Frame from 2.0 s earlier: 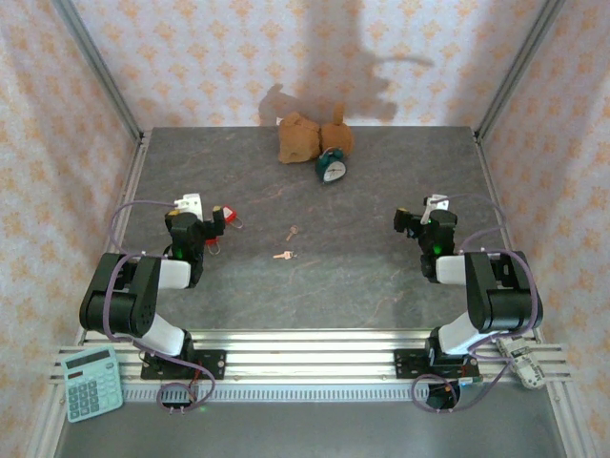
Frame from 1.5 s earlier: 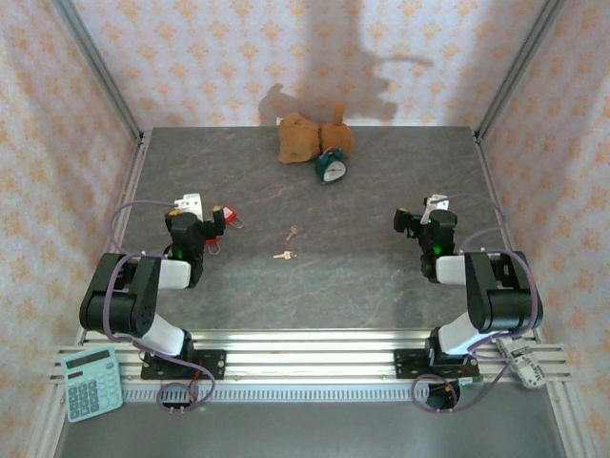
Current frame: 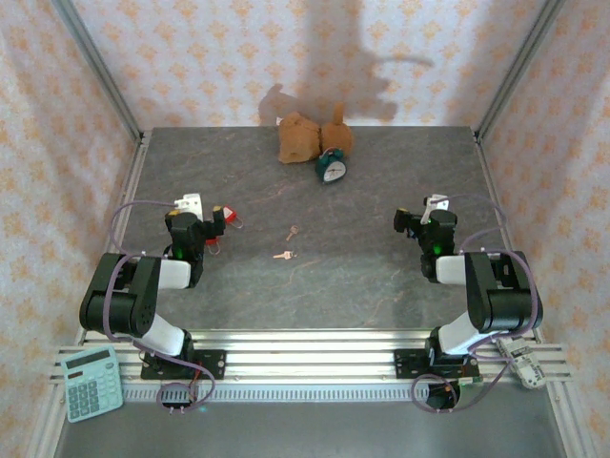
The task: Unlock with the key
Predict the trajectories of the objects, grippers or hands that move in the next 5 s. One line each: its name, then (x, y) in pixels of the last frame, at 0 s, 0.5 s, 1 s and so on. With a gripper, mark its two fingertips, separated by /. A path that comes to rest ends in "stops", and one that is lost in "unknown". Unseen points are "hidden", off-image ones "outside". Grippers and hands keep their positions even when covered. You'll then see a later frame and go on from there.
robot's left gripper: (181, 211)/(214, 208) (181, 211)/(214, 208) (181, 211)/(214, 208) (181, 211)/(214, 208) (181, 211)/(214, 208) (181, 211)/(214, 208) (148, 188)/(186, 180) (108, 217)/(138, 190) (175, 216)/(201, 199) (195, 240)/(221, 229) (195, 245)/(217, 237)
robot's right gripper: (404, 211)/(435, 215) (404, 211)/(435, 215) (404, 211)/(435, 215) (404, 211)/(435, 215) (404, 211)/(435, 215) (404, 211)/(435, 215) (399, 172)/(432, 176) (408, 203)/(433, 226) (396, 228)/(422, 247) (377, 242)/(403, 257) (340, 244)/(366, 252)

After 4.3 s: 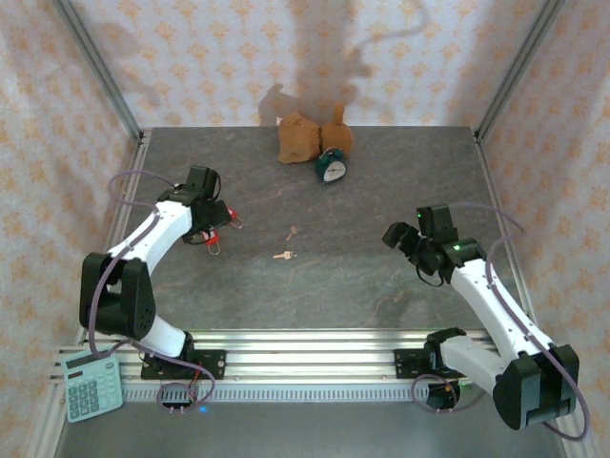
red padlock: (211, 239) (211, 239) (211, 241) (221, 248) (246, 258) (268, 260) stops
small silver key: (285, 255) (285, 255) (285, 255) (285, 255) (285, 255) (285, 255) (285, 256) (285, 259) (296, 255) (322, 241) (348, 228)
robot's left gripper: (193, 231)/(219, 219) (195, 243)/(219, 233) (201, 244)/(216, 238) (210, 251)/(221, 246) (259, 262)/(270, 258) (253, 268)/(276, 259) (218, 261)/(242, 248) (218, 263)/(243, 251) (220, 262)/(245, 250) (238, 235)/(261, 231) (224, 198)/(251, 202)
robot's right gripper: (390, 238)/(416, 256) (353, 242)/(378, 252) (340, 242)/(365, 250) (340, 240)/(365, 248) (335, 246)/(359, 253) (310, 250)/(322, 253) (294, 252)/(303, 255) (293, 254)/(297, 256) (295, 249)/(295, 249) (314, 223)/(314, 223) (355, 222)/(355, 222)

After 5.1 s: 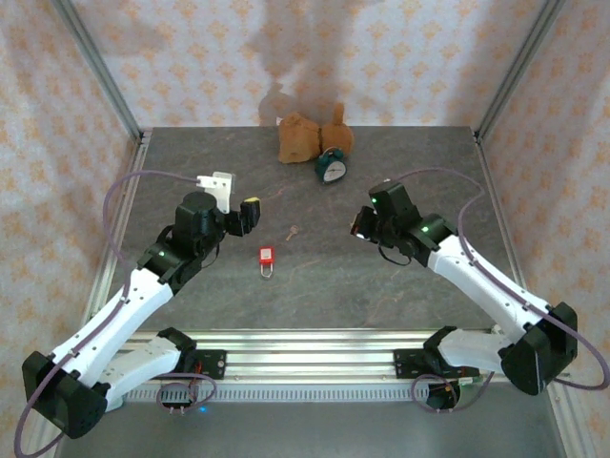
small silver key: (354, 225) (345, 220) (335, 215) (327, 212) (325, 214) (325, 216) (326, 217) (326, 223) (325, 229) (322, 232) (322, 236)
robot's left gripper: (226, 195)/(254, 200) (291, 216)/(307, 236) (321, 219)/(334, 239) (328, 218)/(337, 231) (329, 218)/(335, 225) (330, 221)/(332, 224) (330, 222)/(330, 223) (325, 233)/(325, 233) (324, 234)/(324, 234) stops
robot's right gripper: (358, 223)/(358, 223) (358, 223)/(358, 223) (339, 214)/(339, 214) (334, 212)/(334, 212) (333, 212)/(333, 212) (333, 212)/(333, 212) (334, 213)/(334, 213) (337, 222)/(337, 222) (338, 224)/(338, 224) (345, 221)/(356, 223) (325, 235)/(339, 231)

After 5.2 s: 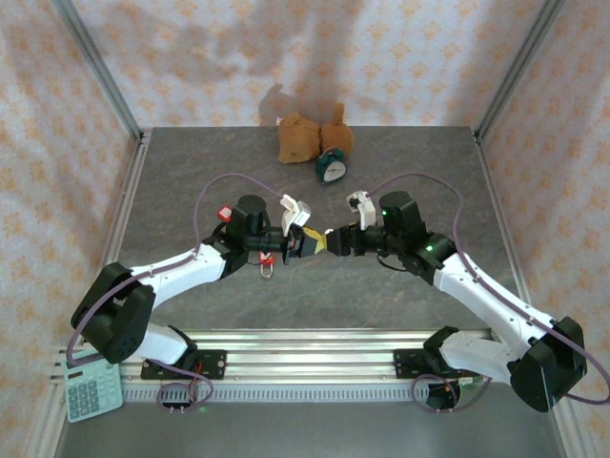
small silver key: (323, 238) (324, 240) (326, 240) (332, 238) (339, 236) (339, 237) (340, 238) (341, 238) (342, 241) stops
robot's left gripper: (325, 242)/(325, 242) (326, 245)/(326, 245) (325, 246)/(326, 248) (292, 219)/(309, 236) (244, 224)/(275, 224) (241, 253)/(270, 249) (256, 267)/(285, 264) (271, 268)/(299, 265) (263, 251)/(295, 250) (256, 251)/(287, 249) (244, 261)/(273, 258)
robot's right gripper: (324, 238)/(337, 233) (324, 237)/(333, 233) (326, 236)/(327, 235) (337, 225)/(338, 224) (343, 227)/(344, 226) (341, 228)/(343, 228) (342, 230)/(344, 230) (343, 229)/(344, 229) (345, 233)/(346, 233) stops

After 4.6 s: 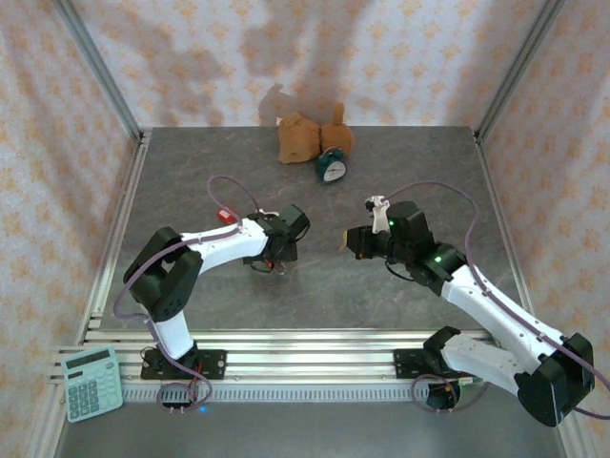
red padlock: (272, 263) (263, 263) (260, 263) (258, 263) (257, 263) (257, 263) (256, 262) (276, 270) stops
robot's left gripper: (254, 254)/(284, 252) (240, 262)/(270, 258) (246, 248)/(272, 247) (249, 258)/(272, 260) (249, 260)/(267, 262) (252, 262)/(267, 265) (253, 261)/(263, 263) (271, 269)/(282, 274) stops

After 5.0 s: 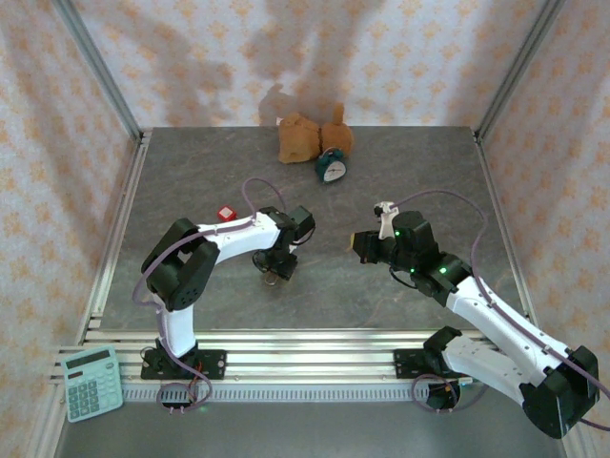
red padlock: (276, 270) (276, 270) (292, 257) (313, 258) hidden hidden hidden hidden hidden hidden hidden
robot's left gripper: (268, 267)/(282, 274) (270, 268)/(281, 274) (277, 257)/(287, 261) (304, 253)/(314, 260) (316, 261)/(324, 271) (320, 259)/(328, 268) (322, 258)/(330, 268) (324, 259)/(331, 268) (325, 262)/(332, 271) (325, 260)/(333, 269) (330, 254)/(337, 263)
robot's right gripper: (354, 237)/(355, 237) (356, 239)/(357, 239) (353, 241)/(355, 241) (349, 236)/(350, 236) (349, 232)/(350, 232) (347, 236)/(348, 236) (347, 238)/(349, 238) (348, 242)/(349, 242) (343, 247)/(344, 247) (340, 248)/(341, 248) (344, 242)/(353, 242)

